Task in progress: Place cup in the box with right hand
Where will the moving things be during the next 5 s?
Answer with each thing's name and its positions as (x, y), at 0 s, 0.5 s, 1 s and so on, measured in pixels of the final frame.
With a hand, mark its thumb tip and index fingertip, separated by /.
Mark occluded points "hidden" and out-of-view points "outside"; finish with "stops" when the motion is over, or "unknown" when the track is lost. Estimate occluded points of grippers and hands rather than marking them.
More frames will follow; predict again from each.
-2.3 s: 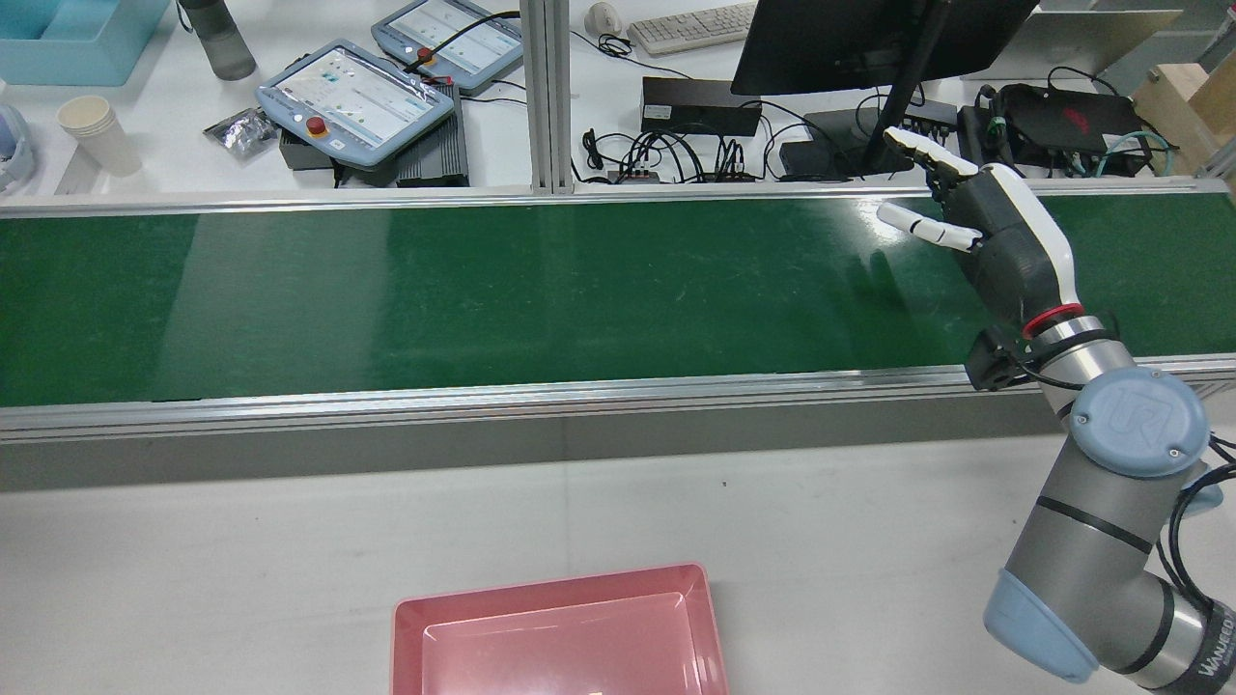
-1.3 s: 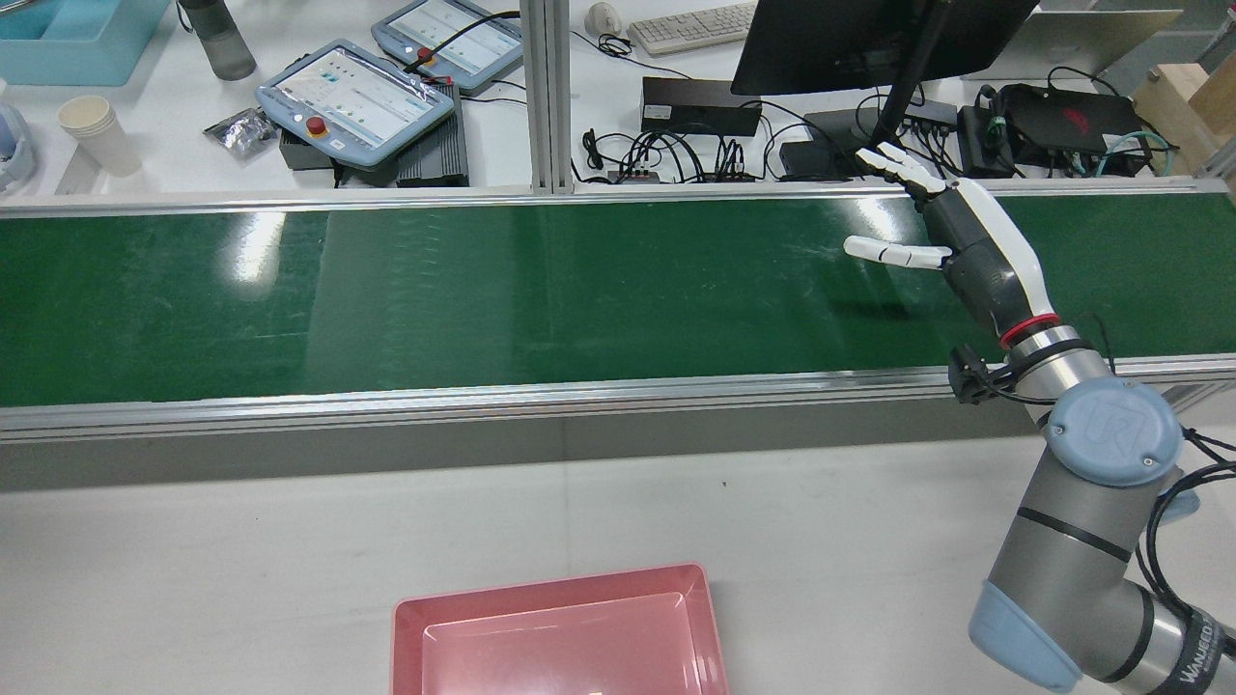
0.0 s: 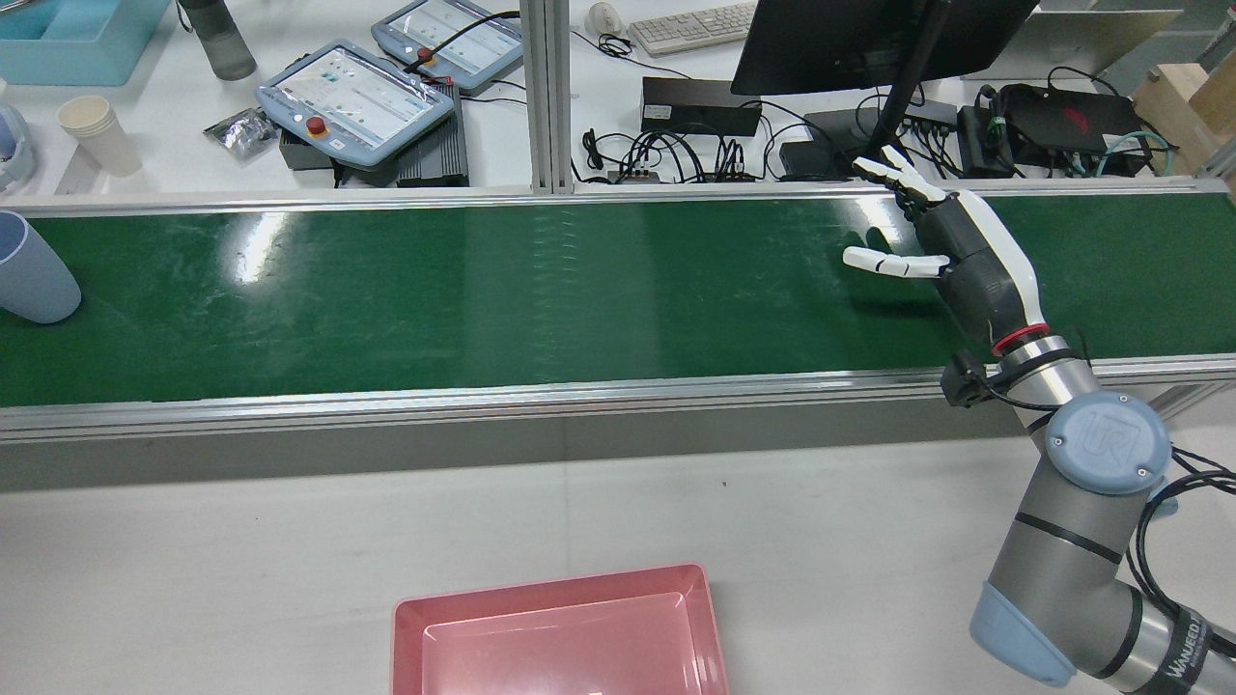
light blue plastic cup: (23, 266) (57, 264) (155, 263) (223, 261) (284, 257) (358, 255) (431, 253) (494, 250) (551, 249) (591, 247) (676, 246)

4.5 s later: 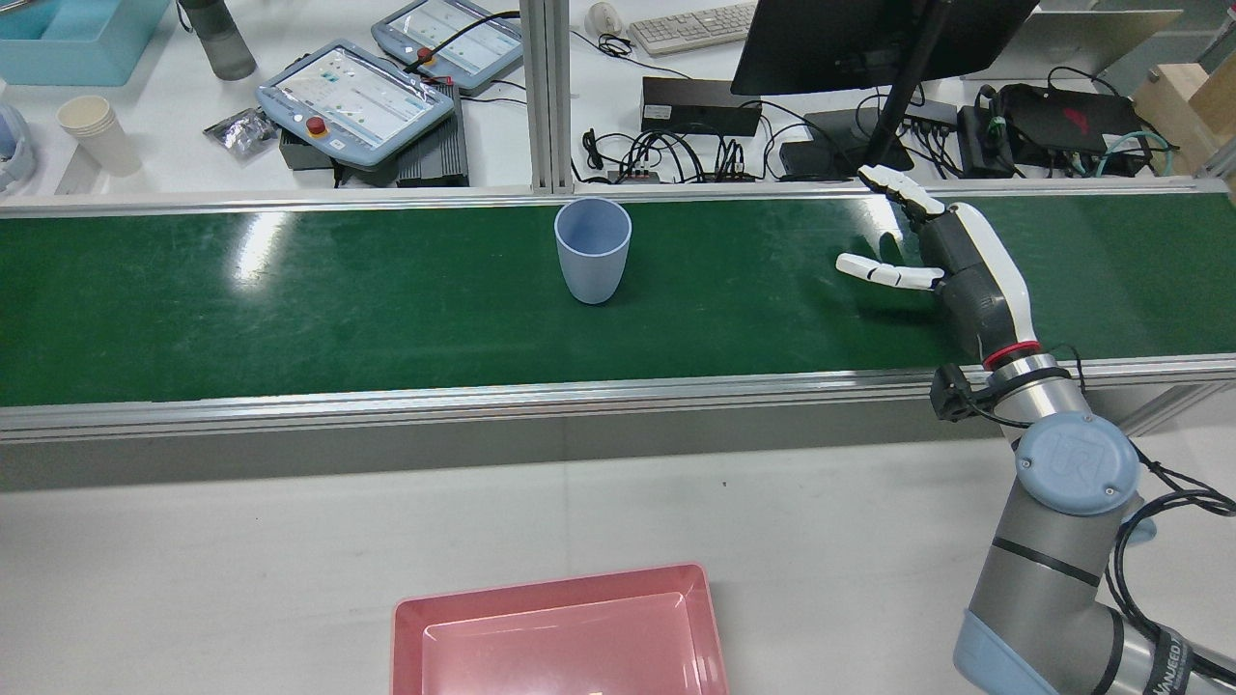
light blue plastic cup: (593, 247) (681, 245) (734, 243) (792, 242) (851, 241) (867, 241) (879, 212) (880, 196) (791, 262) (639, 521) (583, 640)
right robot hand: (836, 261)/(859, 170) (836, 257)/(858, 168) (829, 264)/(849, 173) (827, 265)/(841, 185) (825, 265)/(834, 197) (829, 265)/(835, 204) (836, 240)/(843, 180) (835, 225)/(841, 164) (743, 314)/(728, 221) (612, 578)/(578, 462) (632, 656)/(559, 499)

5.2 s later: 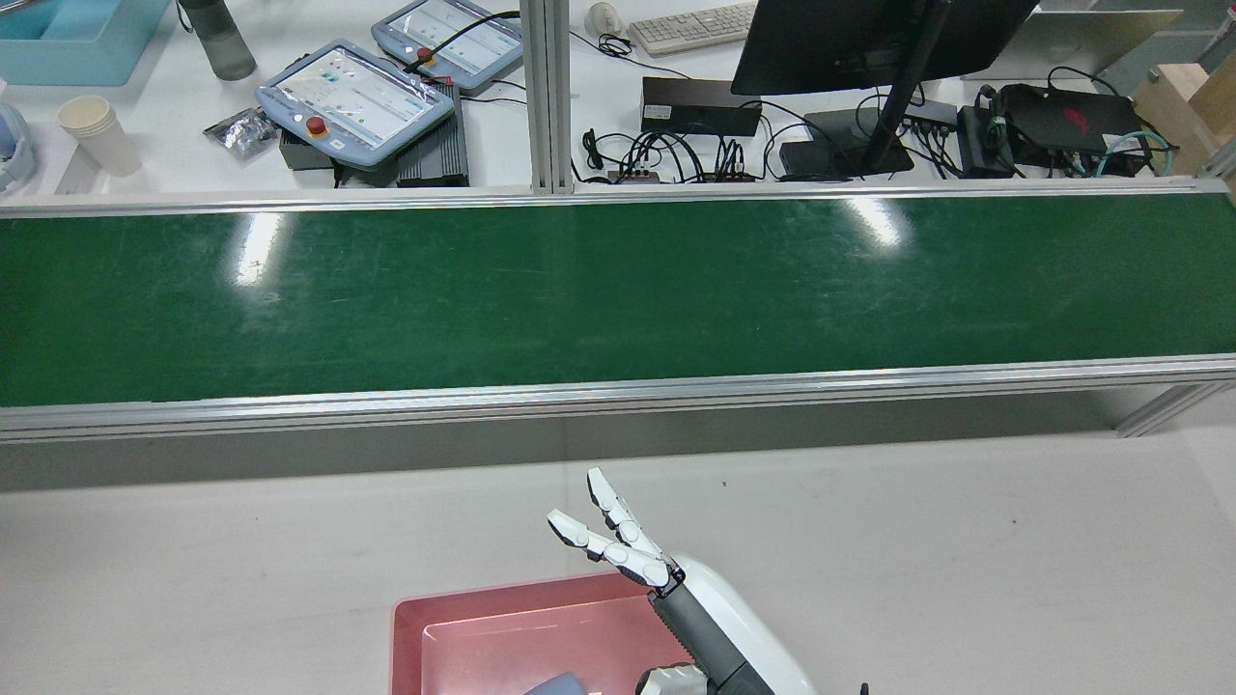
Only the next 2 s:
light blue plastic cup: (558, 693) (513, 693) (502, 693) stops
right robot hand: (641, 691)/(550, 515) (781, 490)/(663, 336) (882, 406)/(764, 262) (1081, 279)/(966, 148) (1188, 210)/(1064, 89)

